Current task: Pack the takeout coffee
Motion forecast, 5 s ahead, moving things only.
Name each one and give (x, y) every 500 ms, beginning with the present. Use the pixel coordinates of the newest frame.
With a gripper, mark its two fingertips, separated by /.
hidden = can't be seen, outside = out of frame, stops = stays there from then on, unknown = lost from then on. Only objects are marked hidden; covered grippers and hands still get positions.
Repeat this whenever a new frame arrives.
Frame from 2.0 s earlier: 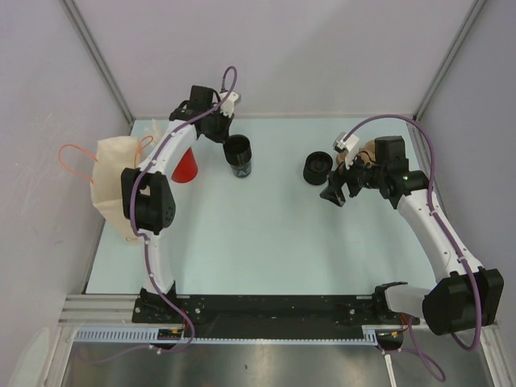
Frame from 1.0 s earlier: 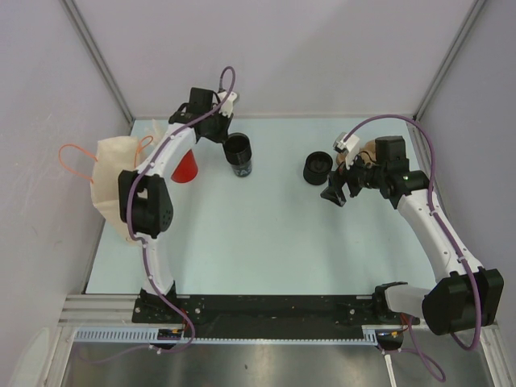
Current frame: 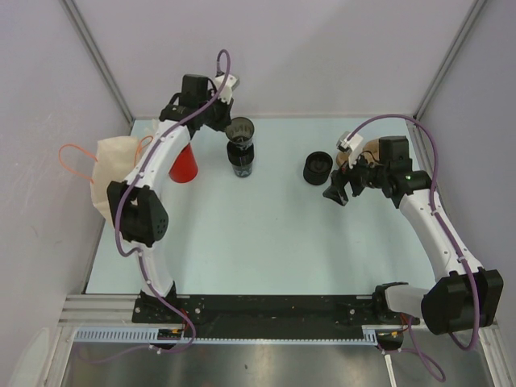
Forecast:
translucent dark cup: (240, 134) (252, 135) (262, 155) (273, 186) (283, 215) stops
robot's left gripper: (231, 122)/(231, 122) (230, 106)/(230, 106) (262, 155)/(262, 155) (275, 188)/(275, 188) (280, 200)/(280, 200) (280, 200)/(280, 201) (277, 196)/(282, 205) (263, 169)/(277, 189) (214, 141)/(236, 160) (210, 157)/(231, 175) (208, 158)/(230, 175)
robot's right gripper: (324, 193)/(339, 174) (325, 194)/(340, 175) (332, 188)/(350, 172) (341, 183)/(361, 169) (342, 184)/(362, 170) (342, 184)/(363, 170) (342, 184)/(362, 170) (339, 183)/(359, 171) (327, 165)/(348, 156) (324, 158)/(343, 155) (323, 160)/(333, 158)

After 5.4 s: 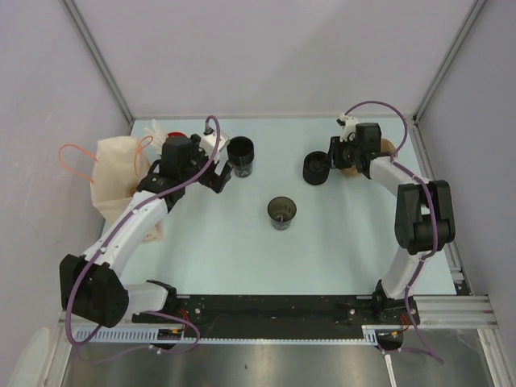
black cup lid: (317, 162) (316, 157) (315, 152) (297, 166) (292, 175) (293, 182) (294, 187) (294, 188) (293, 189) (293, 186) (285, 165)
robot's left gripper: (208, 159)/(230, 176) (208, 159)/(230, 176) (211, 159)/(232, 177) (227, 141)/(245, 163) (237, 130)/(250, 160) (262, 167)/(253, 188) (294, 193)/(278, 208) (299, 200)/(288, 209) (297, 196)/(291, 201) (295, 195)/(291, 198) (289, 167)/(288, 173)
robot's right gripper: (325, 161)/(330, 161) (327, 160)/(330, 159) (327, 148)/(330, 147) (304, 158)/(306, 156) (298, 170)/(299, 168) (297, 179)/(299, 177) (298, 180)/(299, 178) (298, 180)/(299, 178) (298, 181)/(299, 179) (297, 184)/(300, 177) (324, 165)/(339, 147)

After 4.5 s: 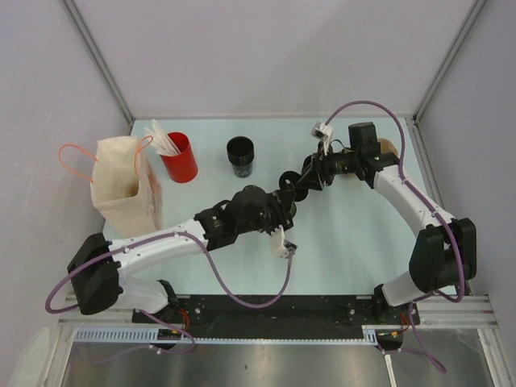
black cup lid: (293, 186) (285, 162) (270, 155) (281, 161) (282, 168) (283, 173) (283, 175) (283, 175) (283, 176) (284, 185) (285, 195)
robot's left gripper: (295, 194)/(291, 197) (288, 165)/(287, 171) (271, 151)/(273, 155) (281, 155)/(284, 156) (284, 168)/(286, 168) (283, 166)/(285, 166) (283, 168)/(285, 168) (282, 168)/(284, 168) (282, 167)/(284, 167) (277, 167)/(285, 166) (240, 136)/(252, 135)
robot's right gripper: (297, 184)/(301, 176) (325, 165)/(341, 145) (324, 184)/(340, 155) (307, 198)/(315, 167) (289, 206)/(292, 182) (285, 201)/(288, 182) (284, 207)/(285, 186) (281, 201)/(283, 185) (281, 189)/(282, 185) (280, 188)/(280, 188) (286, 198)/(286, 198)

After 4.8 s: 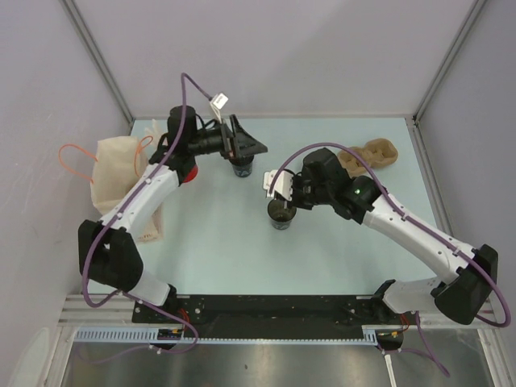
black cup lid: (285, 192) (285, 198) (284, 198) (282, 205) stops
robot's left gripper: (256, 150)/(267, 148) (227, 129)/(242, 135) (206, 131)/(227, 146) (197, 141)/(219, 155) (197, 144)/(219, 158) (198, 144)/(219, 157) (198, 144)/(219, 157) stops
robot's right gripper: (284, 196)/(284, 196) (288, 201)/(288, 201) (284, 202)/(284, 202) (285, 210)/(285, 210) (281, 214)/(281, 214) (281, 216)/(281, 216) (281, 216)/(281, 215) (280, 216)/(281, 212) (280, 216)/(280, 212) (281, 216)/(281, 208) (288, 208)/(295, 183)

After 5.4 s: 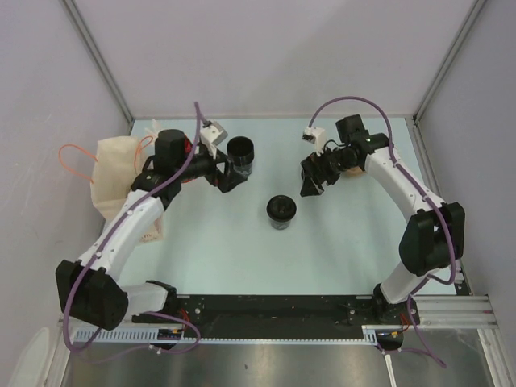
robot's left gripper: (229, 159)/(246, 177) (246, 183)/(260, 199) (249, 188)/(262, 204) (255, 196)/(268, 210) (259, 203)/(272, 215) (261, 206)/(273, 217) (261, 206)/(273, 216) (254, 197)/(265, 204) (255, 204)/(263, 210) (258, 208)/(263, 211) (260, 210)/(263, 211)
robot's right gripper: (301, 194)/(314, 180) (288, 202)/(298, 195) (284, 205)/(293, 200) (283, 207)/(292, 202) (281, 209)/(289, 205) (281, 209)/(286, 205) (279, 208)/(284, 205) stops

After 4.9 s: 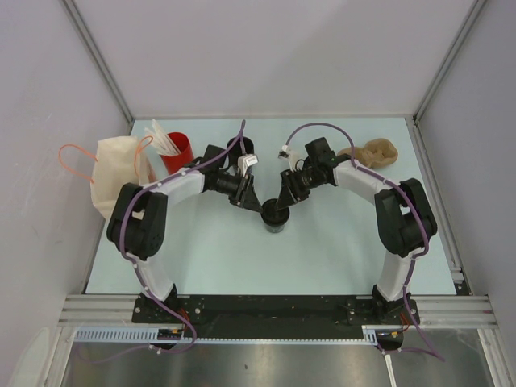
robot's left gripper: (260, 210)/(263, 211) (253, 208)/(262, 211) (256, 199)/(263, 201) (257, 203)/(261, 205) (258, 205)/(261, 206) (258, 207)/(260, 207) (255, 191)/(261, 195) (253, 204)/(259, 208) (257, 210)/(263, 215) (257, 209)/(264, 214) (261, 212)/(266, 215)

